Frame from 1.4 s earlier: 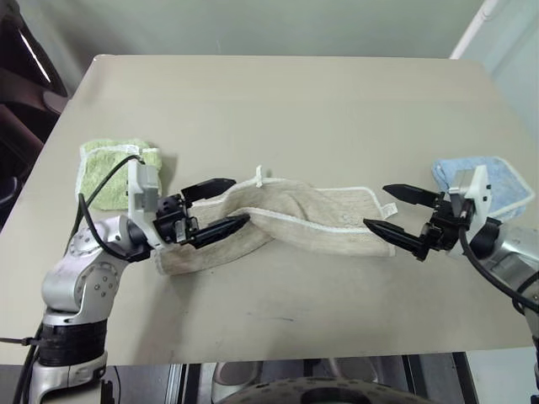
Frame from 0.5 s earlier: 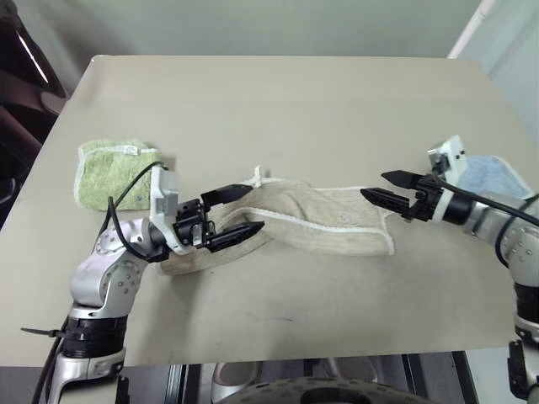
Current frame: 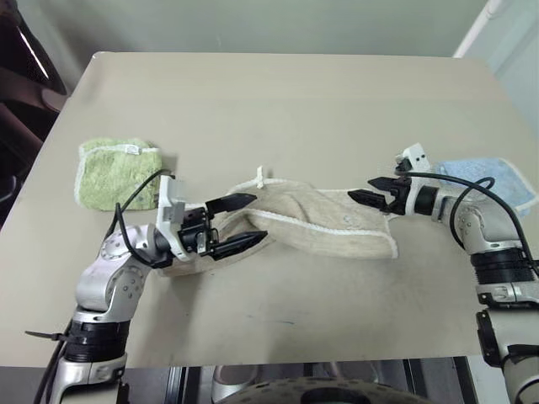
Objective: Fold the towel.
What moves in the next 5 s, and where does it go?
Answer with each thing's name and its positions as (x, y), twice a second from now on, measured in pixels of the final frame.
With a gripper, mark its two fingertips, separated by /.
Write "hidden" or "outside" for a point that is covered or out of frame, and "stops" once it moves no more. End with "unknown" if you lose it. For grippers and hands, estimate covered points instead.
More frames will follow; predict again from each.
beige towel: (275, 224) (275, 224) (275, 224) (278, 222) (294, 209) (321, 189) (341, 167) (339, 168) (339, 168) (340, 168) (347, 168)
left gripper: (258, 197)/(269, 233) (262, 199)/(273, 235) (266, 200)/(276, 238) (264, 195)/(276, 233) (242, 163)/(262, 197) (225, 128)/(252, 157) (217, 150)/(236, 173) (209, 166)/(221, 187) (206, 183)/(219, 205) (204, 193)/(215, 208) (209, 194)/(211, 195)
right gripper: (367, 181)/(347, 193) (365, 186)/(351, 194) (363, 191)/(355, 195) (366, 190)/(363, 192) (390, 148)/(388, 150) (416, 99)/(412, 102) (435, 56)/(431, 59) (427, 66)/(423, 70) (429, 67)/(425, 71) (430, 67)/(426, 71) (435, 71)/(431, 75)

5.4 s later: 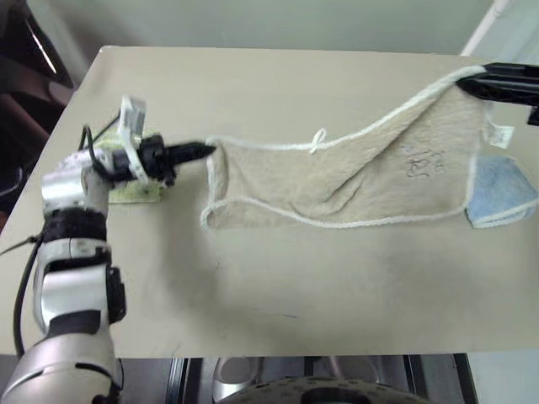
beige towel: (360, 165) (338, 162) (316, 158) (294, 181) (291, 219) (294, 224) (296, 220) (297, 216) stops
left gripper: (215, 147)/(216, 149) (192, 140)/(194, 142) (169, 132)/(171, 134) (145, 163)/(146, 165) (141, 201)/(143, 203) (154, 204)/(155, 206) (169, 197)/(170, 198) (183, 180)/(184, 182) (185, 176)/(189, 181) (181, 168)/(195, 187) (193, 146)/(211, 172)
right gripper: (459, 80)/(455, 82) (455, 108)/(451, 110) (452, 136)/(448, 138) (434, 192)/(430, 194) (429, 243)/(426, 245) (428, 239)/(424, 241) (415, 218)/(412, 219) (402, 201)/(399, 202) (399, 202)/(397, 203) (400, 195)/(394, 201) (418, 179)/(403, 184)

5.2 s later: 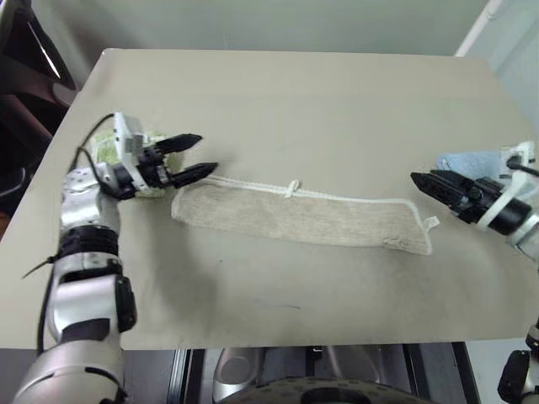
beige towel: (301, 217) (305, 221) (305, 220) (304, 220) (306, 221) (305, 221) (305, 221) (325, 221) (352, 229) (326, 228) (310, 227)
left gripper: (203, 137)/(219, 164) (282, 176)/(287, 213) (294, 205)/(298, 242) (288, 212)/(292, 248) (283, 204)/(289, 240) (281, 203)/(287, 238) (280, 201)/(286, 237) (278, 200)/(283, 235) (278, 195)/(284, 231) (276, 190)/(283, 225) (277, 189)/(284, 224)
right gripper: (430, 171)/(410, 174) (400, 209)/(399, 222) (399, 231)/(399, 248) (403, 241)/(403, 260) (404, 246)/(403, 267) (413, 226)/(414, 256) (412, 237)/(415, 248) (436, 238)/(439, 243) (466, 230)/(468, 233) (403, 230)/(404, 233) (343, 230)/(344, 232)

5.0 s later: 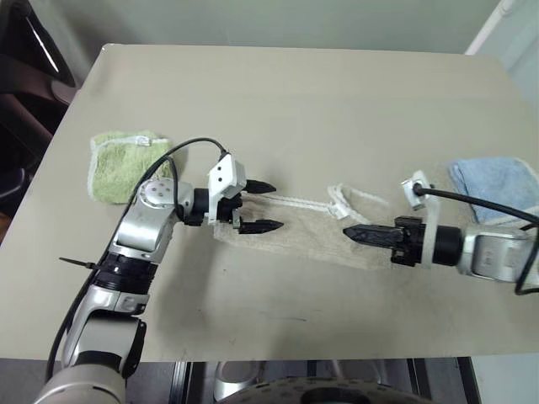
beige towel: (310, 227) (304, 230) (304, 230) (303, 230) (301, 230) (302, 230) (302, 227) (301, 226) stops
left gripper: (277, 189)/(284, 224) (272, 194)/(280, 228) (272, 194)/(280, 228) (274, 193)/(281, 226) (274, 189)/(281, 224) (311, 186)/(312, 199) (334, 223)/(334, 225) (330, 240)/(330, 243) (311, 217)/(313, 228) (266, 156)/(275, 188) (217, 197)/(234, 219)
right gripper: (343, 230)/(344, 232) (326, 234)/(327, 237) (325, 232)/(326, 234) (325, 242)/(323, 244) (333, 242)/(318, 260) (355, 206)/(349, 214) (348, 218)/(346, 220) (346, 221)/(345, 223) (343, 215)/(339, 221) (347, 194)/(335, 210) (339, 205)/(327, 237)

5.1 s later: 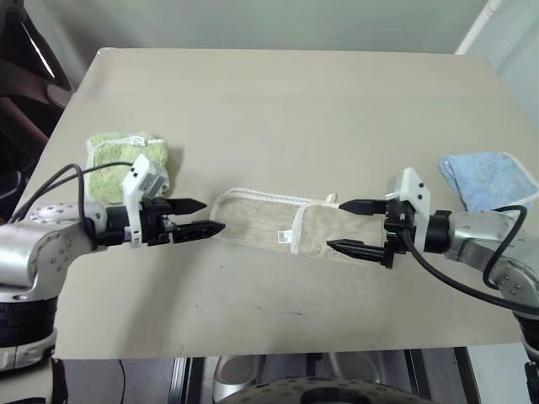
beige towel: (296, 227) (292, 226) (292, 224) (294, 223) (302, 222) (309, 220) (323, 221) (337, 224) (341, 229) stops
left gripper: (207, 205)/(226, 226) (195, 215)/(195, 218) (206, 222)/(216, 213) (218, 224)/(235, 206) (236, 211)/(247, 199) (254, 197)/(260, 193) (293, 193)/(295, 194) (352, 228)/(354, 229) (368, 246)/(371, 249) (365, 250)/(376, 257) (327, 176)/(335, 193)
right gripper: (338, 207)/(326, 242) (325, 196)/(312, 228) (330, 196)/(315, 227) (337, 199)/(321, 229) (344, 201)/(329, 232) (351, 203)/(336, 235) (373, 207)/(358, 239) (399, 204)/(378, 234) (405, 208)/(382, 239) (406, 203)/(382, 233) (389, 203)/(378, 220)

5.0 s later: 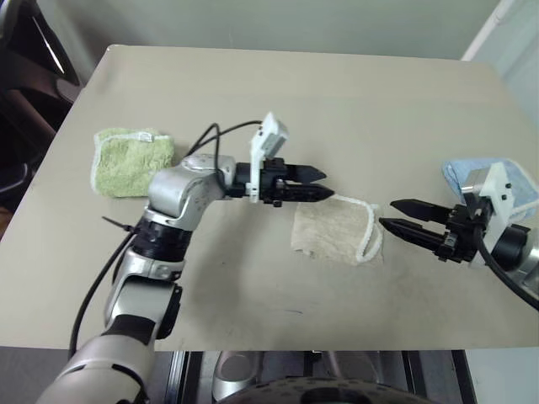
beige towel: (338, 229) (338, 229) (337, 227) (337, 226) (340, 231) (340, 233) (338, 231) (333, 225) (329, 222) (330, 220) (331, 213)
left gripper: (327, 176)/(335, 193) (325, 193)/(325, 195) (334, 233)/(334, 236) (334, 239)/(334, 242) (332, 200)/(332, 203) (327, 206)/(327, 208) (324, 207)/(324, 210) (322, 210)/(322, 213) (319, 215)/(319, 217) stops
right gripper: (389, 203)/(378, 220) (356, 205)/(355, 208) (340, 206)/(339, 209) (339, 208)/(338, 210) (376, 185)/(358, 200) (386, 219)/(378, 222) (378, 240)/(370, 240) (364, 234)/(353, 232) (352, 232)/(344, 230) (352, 228)/(349, 228) (355, 215)/(351, 215)

